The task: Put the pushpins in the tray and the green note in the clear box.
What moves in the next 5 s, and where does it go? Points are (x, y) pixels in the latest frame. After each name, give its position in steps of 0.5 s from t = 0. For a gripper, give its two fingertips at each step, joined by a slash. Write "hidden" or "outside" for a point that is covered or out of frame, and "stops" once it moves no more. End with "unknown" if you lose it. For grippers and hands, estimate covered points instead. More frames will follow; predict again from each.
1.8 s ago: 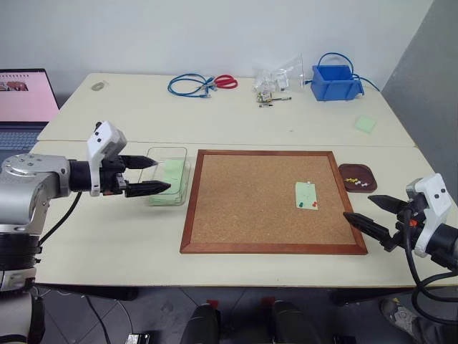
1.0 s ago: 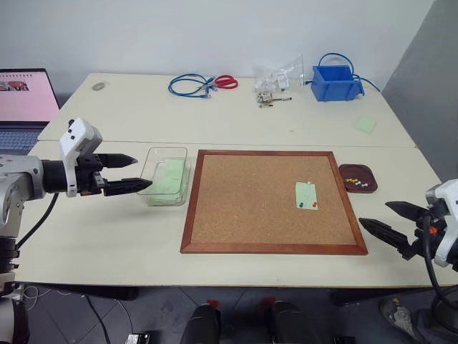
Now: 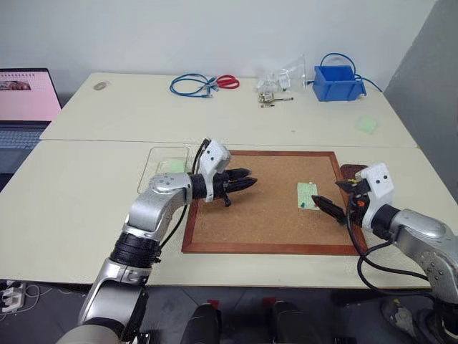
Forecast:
left gripper: (258, 180)/(251, 172) (263, 187)/(258, 182) (268, 195)/(265, 192) (270, 198)/(268, 196) stops
right gripper: (311, 196)/(335, 183) (306, 193)/(328, 181) (300, 190)/(322, 180) (300, 186)/(315, 179) (303, 180)/(312, 176) (307, 175)/(310, 173) (336, 176)/(338, 173) (353, 176)/(356, 174) (353, 178)/(362, 173) (322, 194)/(339, 183) (305, 205)/(320, 193)

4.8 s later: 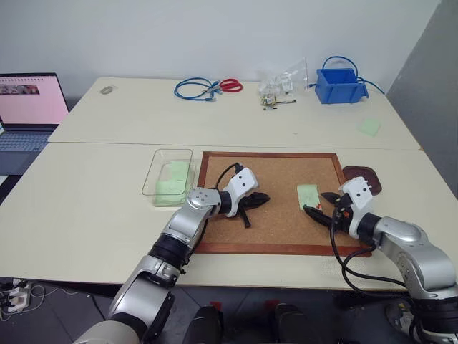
red pushpin: (317, 205) (317, 202) (318, 199) (316, 192) hidden hidden hidden hidden (371, 173) stops
right gripper: (303, 206)/(321, 193) (308, 203)/(320, 193) (312, 199)/(319, 193) (315, 191)/(317, 189) (336, 185)/(338, 182) (357, 178)/(360, 176) (358, 177)/(368, 173) (341, 183)/(362, 173) (297, 203)/(316, 184) (299, 205)/(311, 193) (300, 207)/(305, 202)

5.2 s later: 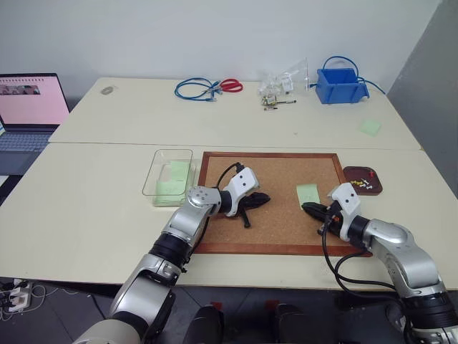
green pushpin: (304, 206) (305, 200) (306, 194) (306, 189) (302, 189) (297, 188) (299, 178) (308, 168) hidden hidden hidden
green paper note: (308, 196) (308, 191) (307, 185) (307, 181) (303, 180) (299, 179) (293, 176) (289, 174) (299, 178) (308, 182) (296, 177)
left gripper: (271, 199)/(270, 196) (276, 195)/(274, 186) (280, 191)/(279, 175) (287, 189)/(286, 167) (294, 191)/(296, 173) (297, 186)/(298, 179) (293, 181)/(295, 178) (289, 179)/(292, 175) (299, 181)/(300, 178) (308, 183)/(308, 180) (296, 178)/(294, 174)
right gripper: (301, 206)/(304, 204) (302, 200)/(305, 198) (303, 194)/(306, 192) (304, 189)/(306, 187) (301, 189)/(302, 187) (295, 188)/(297, 186) (298, 178)/(300, 176) (307, 168)/(309, 166) (336, 172)/(339, 170) (352, 176)/(358, 172) (341, 177)/(356, 168)

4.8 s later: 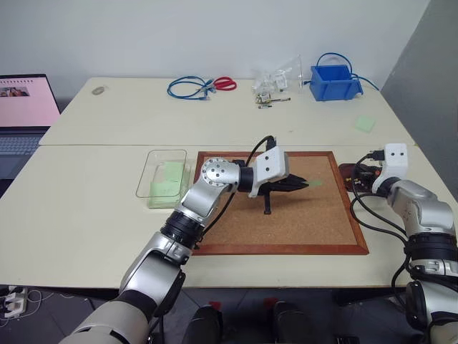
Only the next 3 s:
green paper note: (309, 183) (276, 167) (243, 150) (198, 133) (190, 149) (182, 165) (177, 174)
left gripper: (309, 185)/(308, 181) (276, 169)/(274, 165) (243, 153)/(241, 149) (198, 136)/(194, 135) (198, 152)/(183, 150) (198, 169)/(172, 165) (192, 186)/(159, 183)
right gripper: (348, 176)/(361, 171) (331, 177)/(348, 165) (313, 178)/(335, 159) (296, 178)/(321, 153) (301, 178)/(329, 157) (306, 178)/(337, 161) (318, 190)/(354, 178)

